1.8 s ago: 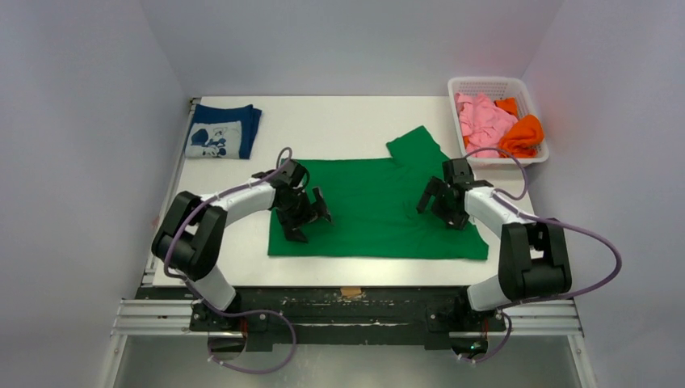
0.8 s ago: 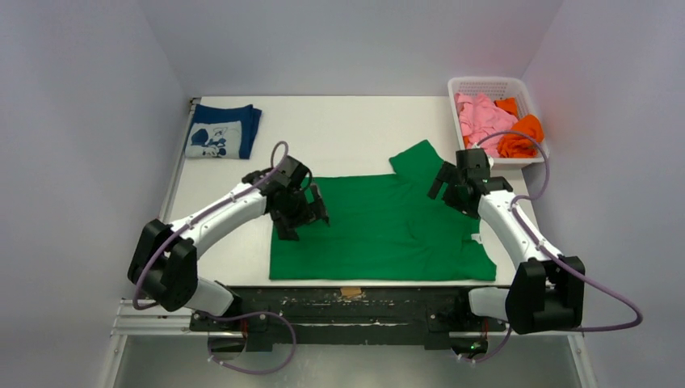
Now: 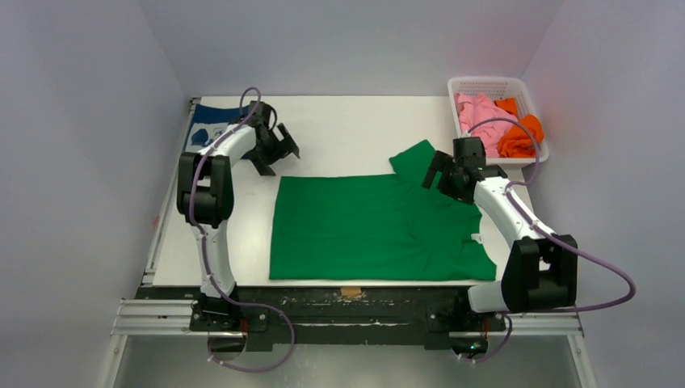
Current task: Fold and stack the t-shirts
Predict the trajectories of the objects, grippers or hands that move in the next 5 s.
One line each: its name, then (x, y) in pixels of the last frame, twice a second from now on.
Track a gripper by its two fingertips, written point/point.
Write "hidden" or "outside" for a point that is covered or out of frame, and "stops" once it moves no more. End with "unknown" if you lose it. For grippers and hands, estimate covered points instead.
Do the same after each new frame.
green t-shirt: (382, 224) (382, 224) (382, 224) (382, 224) (382, 224) (382, 224) (382, 224) (382, 226) (381, 241) stops
robot's left gripper: (276, 173)/(298, 158) (285, 179)/(298, 169) (289, 188)/(298, 183) (292, 188)/(292, 188) (290, 185)/(290, 185) (289, 181)/(289, 181) (289, 181)/(289, 181) (287, 188)/(287, 188) (282, 212)/(282, 212) (280, 217)/(280, 217) (248, 235)/(276, 226)
robot's right gripper: (425, 184)/(452, 196) (423, 183)/(449, 194) (423, 183)/(449, 194) (424, 183)/(451, 193) (417, 143)/(441, 152) (412, 138)/(429, 142) (424, 148)/(424, 148) (439, 152)/(439, 152) (450, 196)/(450, 196) (458, 219)/(459, 219) (439, 239)/(464, 251)

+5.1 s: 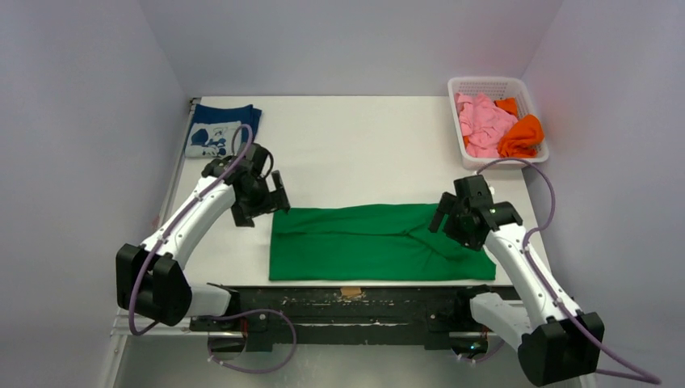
green t-shirt: (381, 243) (381, 243) (381, 243) (381, 243) (378, 240) (360, 216) (347, 187) stops
robot's left gripper: (256, 225)/(286, 214) (292, 228)/(319, 218) (281, 232)/(309, 222) (276, 230)/(304, 220) (292, 229)/(320, 220) (291, 242)/(318, 232) (324, 251)/(351, 241) (343, 249)/(371, 241) (293, 255)/(320, 245) (302, 260)/(310, 258) (307, 260)/(307, 260)
robot's right gripper: (432, 229)/(458, 242) (411, 215)/(435, 224) (397, 244)/(421, 251) (398, 240)/(425, 247) (408, 228)/(433, 243) (390, 174)/(415, 182) (343, 126)/(364, 130) (326, 118)/(347, 118) (363, 139)/(387, 142) (372, 243)/(390, 244) (375, 260)/(376, 260)

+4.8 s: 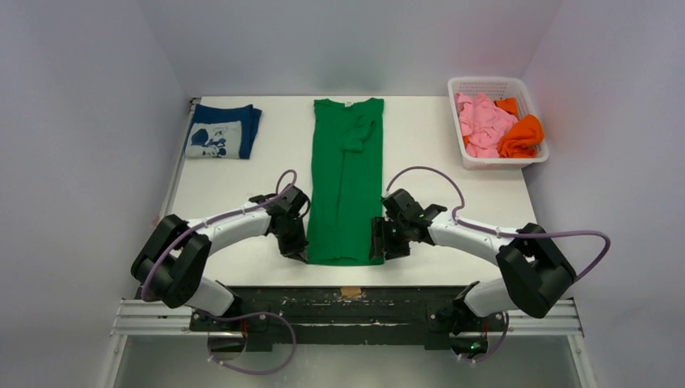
green t-shirt: (346, 183) (348, 193) (350, 185) (351, 170) (351, 164) (351, 163) (351, 163) (351, 163) (351, 164) (348, 187) (345, 189)
robot's left gripper: (306, 260)/(306, 260) (303, 273)/(303, 273) (316, 241)/(316, 241) (318, 183)/(318, 183) (322, 164)/(322, 164) (309, 163)/(330, 155) (298, 205)/(314, 198) (309, 215)/(318, 211) (319, 211)/(319, 211) (316, 242)/(316, 242) (310, 240)/(310, 240)
robot's right gripper: (371, 258)/(383, 259) (378, 274)/(378, 274) (372, 248)/(372, 248) (376, 190)/(376, 190) (380, 171)/(380, 171) (372, 154)/(392, 162) (381, 198)/(399, 204) (373, 211)/(384, 214) (377, 214)/(380, 214) (385, 238)/(385, 238) (386, 234)/(386, 234)

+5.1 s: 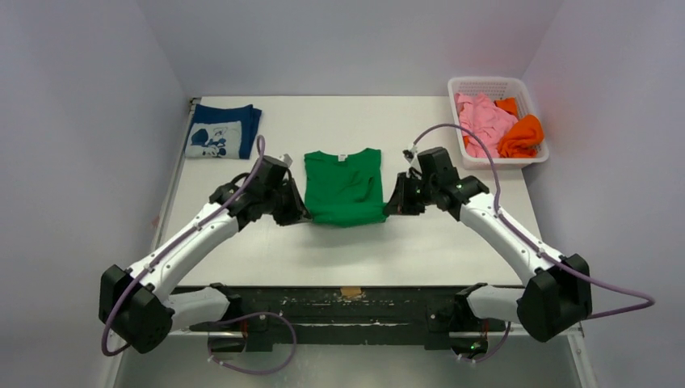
green t-shirt: (345, 189) (341, 179) (342, 172) (342, 171) (342, 171) (351, 170) (332, 165) (275, 141) (248, 125) (236, 118) (227, 118)
robot's left gripper: (311, 218)/(311, 218) (310, 162)/(310, 162) (313, 151)/(313, 151) (298, 149)/(320, 135) (305, 171)/(326, 158) (329, 164)/(330, 164) (309, 156)/(309, 156) (254, 125)/(255, 125) (228, 104)/(228, 104) (218, 96)/(218, 96) (201, 102)/(201, 102)
robot's right gripper: (385, 212)/(385, 212) (380, 161)/(380, 161) (378, 148)/(378, 148) (372, 132)/(390, 140) (380, 152)/(400, 160) (389, 147)/(410, 154) (399, 145)/(421, 152) (409, 139)/(434, 146) (411, 140)/(437, 147) (411, 142)/(436, 149) (409, 147)/(434, 153)

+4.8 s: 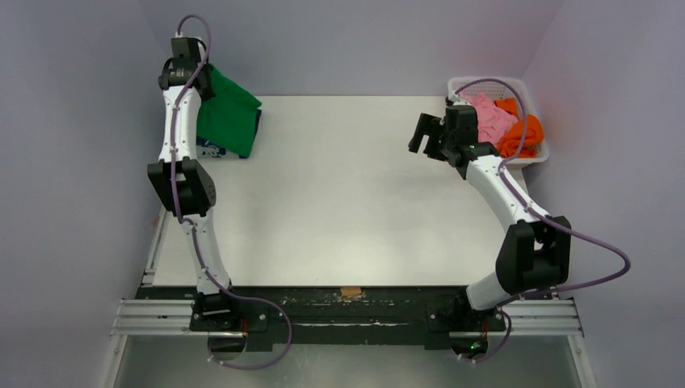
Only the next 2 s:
robot's left gripper: (202, 97)/(203, 97) (200, 107)/(200, 107) (173, 111)/(200, 101) (229, 140)/(258, 129) (228, 204)/(257, 194)
robot's right gripper: (410, 144)/(436, 150) (409, 147)/(434, 154) (416, 147)/(444, 155) (432, 170)/(461, 181) (444, 180)/(472, 193)

